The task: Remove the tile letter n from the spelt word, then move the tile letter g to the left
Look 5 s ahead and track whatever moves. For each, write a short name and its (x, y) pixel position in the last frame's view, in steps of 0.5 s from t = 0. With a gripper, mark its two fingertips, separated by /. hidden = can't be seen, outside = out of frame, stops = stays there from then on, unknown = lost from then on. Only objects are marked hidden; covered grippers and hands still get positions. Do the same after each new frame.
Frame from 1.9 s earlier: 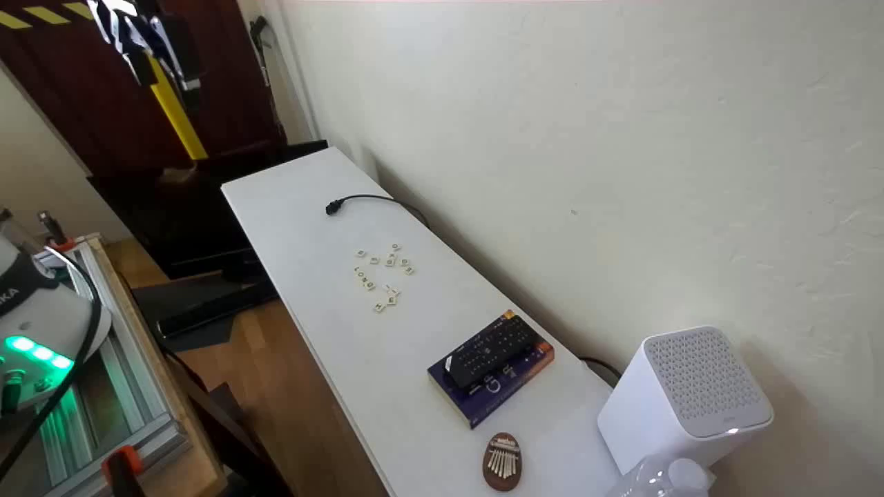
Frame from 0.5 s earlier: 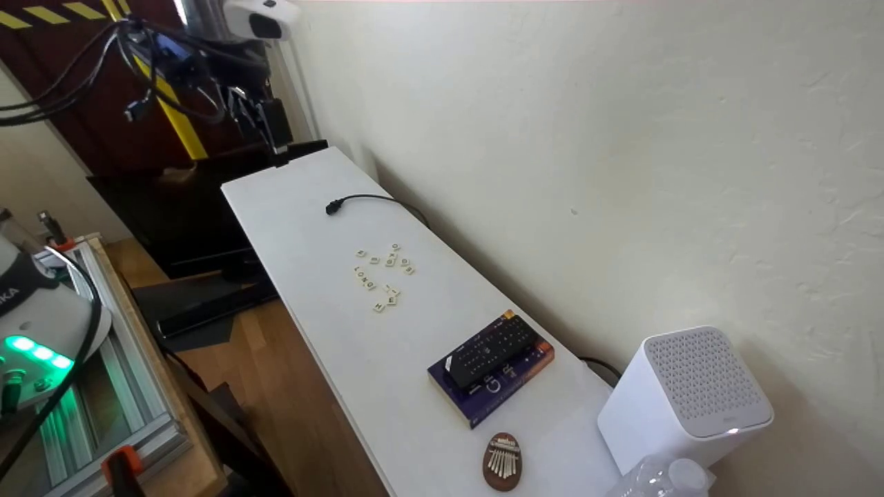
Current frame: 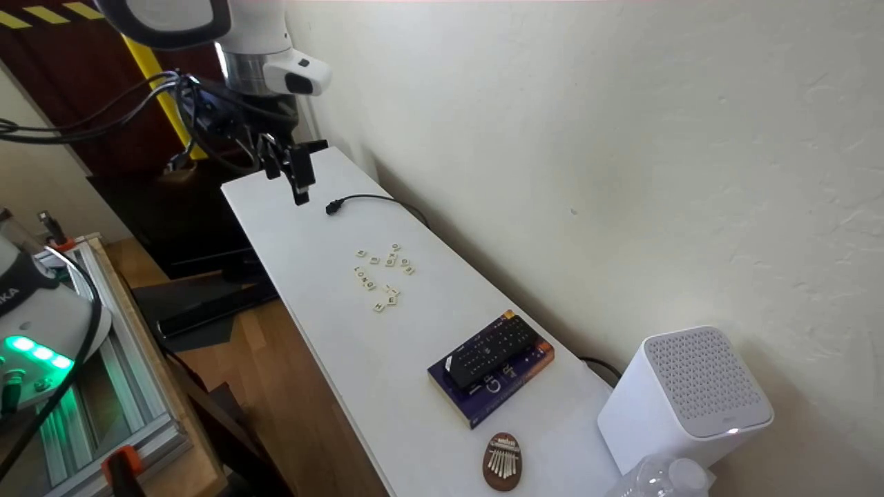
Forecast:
gripper: (303, 203)/(277, 180) (312, 216)/(286, 193) (315, 219)/(291, 196) (330, 243)/(307, 220) (348, 263)/(322, 241) (358, 276)/(332, 254) (358, 276)/(332, 254) (358, 273)/(337, 256) (358, 272)/(352, 267) (360, 274)/(360, 274) (365, 278)/(365, 278)

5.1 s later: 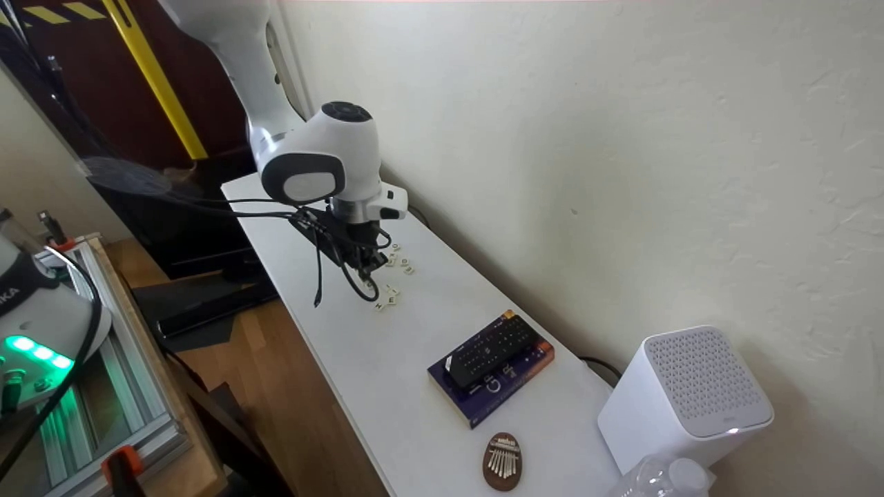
gripper: (365, 278)/(365, 278) (369, 278)/(369, 278) (378, 273)/(378, 273) (384, 271)/(384, 270) (386, 270)/(386, 269) (377, 281)/(377, 281) (369, 285)/(369, 285) stops

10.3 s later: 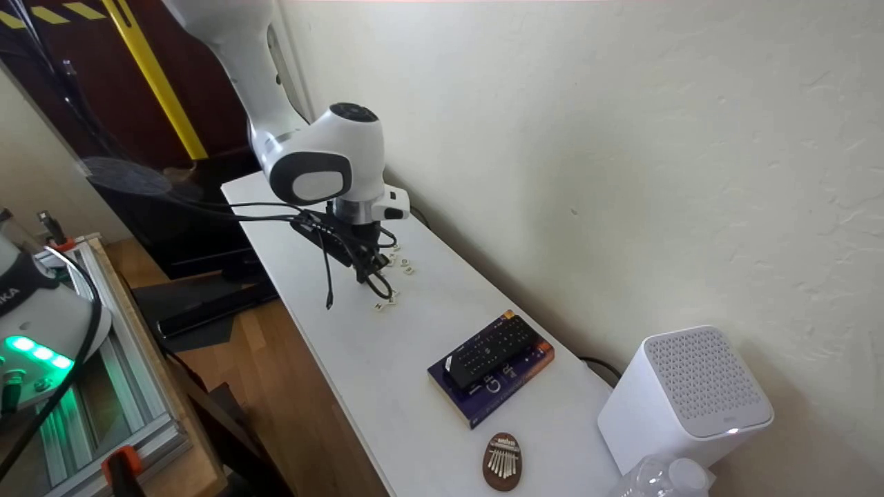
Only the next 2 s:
gripper: (363, 282)/(363, 282) (362, 279)/(362, 279) (361, 274)/(356, 270) (367, 275)/(345, 259) (369, 274)/(339, 253)

